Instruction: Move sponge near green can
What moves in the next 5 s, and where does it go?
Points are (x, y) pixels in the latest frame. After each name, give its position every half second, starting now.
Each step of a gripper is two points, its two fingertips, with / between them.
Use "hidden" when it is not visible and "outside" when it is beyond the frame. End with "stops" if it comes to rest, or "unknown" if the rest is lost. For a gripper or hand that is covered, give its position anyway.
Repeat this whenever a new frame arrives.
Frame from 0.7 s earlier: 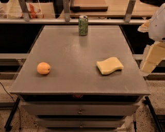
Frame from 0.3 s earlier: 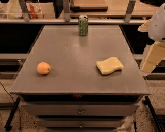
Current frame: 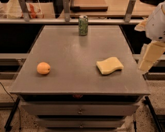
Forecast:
yellow sponge: (110, 66) (110, 66) (110, 66) (110, 66) (110, 66) (110, 66) (110, 66) (111, 65) (113, 60) (115, 56) (110, 52)
robot gripper: (141, 72)/(135, 29) (129, 71)/(121, 32) (122, 73)/(112, 39) (116, 77)/(106, 46) (113, 79)/(103, 50) (111, 80)/(102, 53) (107, 75)/(101, 60) (107, 74)/(102, 60) (109, 68)/(104, 55) (111, 63)/(106, 51) (106, 59)/(102, 47)

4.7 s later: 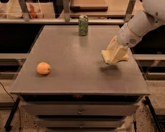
yellow sponge: (115, 56) (108, 50) (100, 44) (95, 40) (94, 38) (96, 36) (98, 34) (99, 32) (98, 31) (97, 31) (97, 32)
robot gripper: (111, 63)/(106, 51) (104, 58)/(99, 45) (96, 52)/(92, 40) (91, 47)/(88, 35) (90, 44)/(87, 33) (92, 42)/(90, 31) (93, 40)/(92, 29) (94, 37)/(93, 27) (93, 37)/(92, 27) (92, 37)/(91, 27) (92, 38)/(92, 24)

